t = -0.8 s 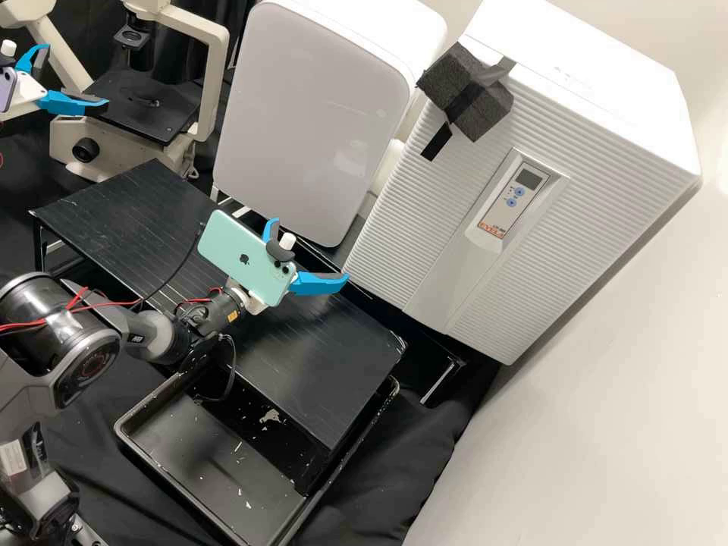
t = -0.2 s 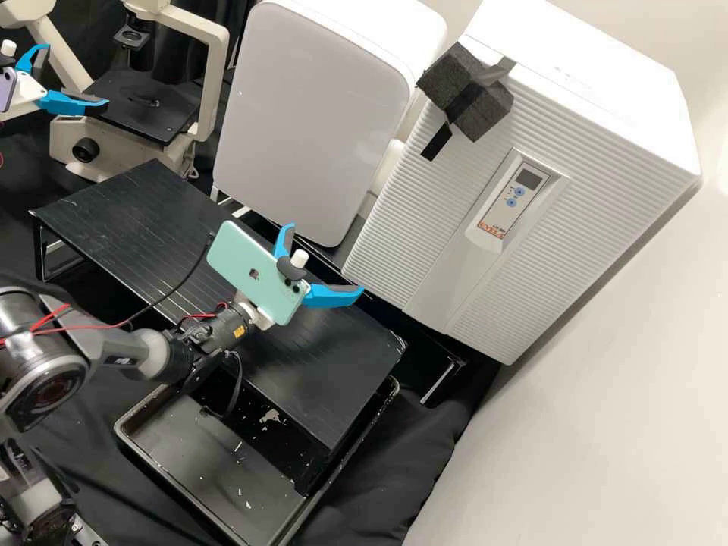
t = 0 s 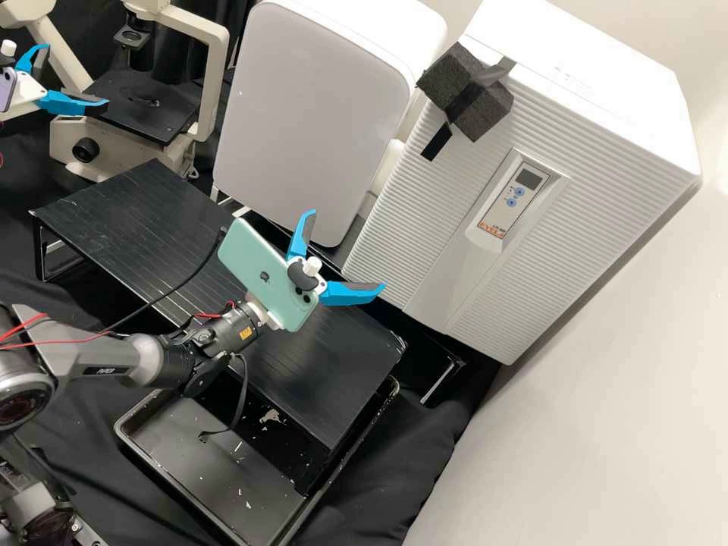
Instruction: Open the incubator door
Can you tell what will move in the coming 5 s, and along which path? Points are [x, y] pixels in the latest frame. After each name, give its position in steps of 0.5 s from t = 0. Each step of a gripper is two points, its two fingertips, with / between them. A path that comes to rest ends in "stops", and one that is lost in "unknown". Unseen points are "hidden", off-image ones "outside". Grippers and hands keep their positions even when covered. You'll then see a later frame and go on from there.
right gripper: [315, 210]/[384, 286] [350, 171]/[420, 247] [378, 154]/[445, 232] [379, 133]/[442, 212] [371, 129]/[429, 203] [383, 144]/[434, 215] [392, 150]/[442, 221] [393, 152]/[439, 217] [394, 156]/[434, 210] [395, 160]/[429, 203] [394, 163]/[425, 200]

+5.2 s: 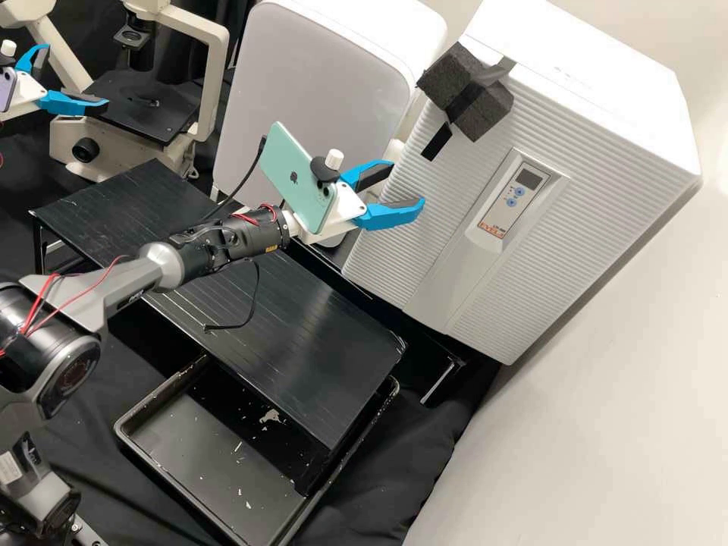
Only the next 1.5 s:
white ribbed incubator door: [503, 212] [503, 212] [503, 220] [509, 250]
right gripper: [394, 164]/[424, 199] [392, 169]/[416, 198] [386, 183]/[406, 208] [389, 234]/[396, 250]

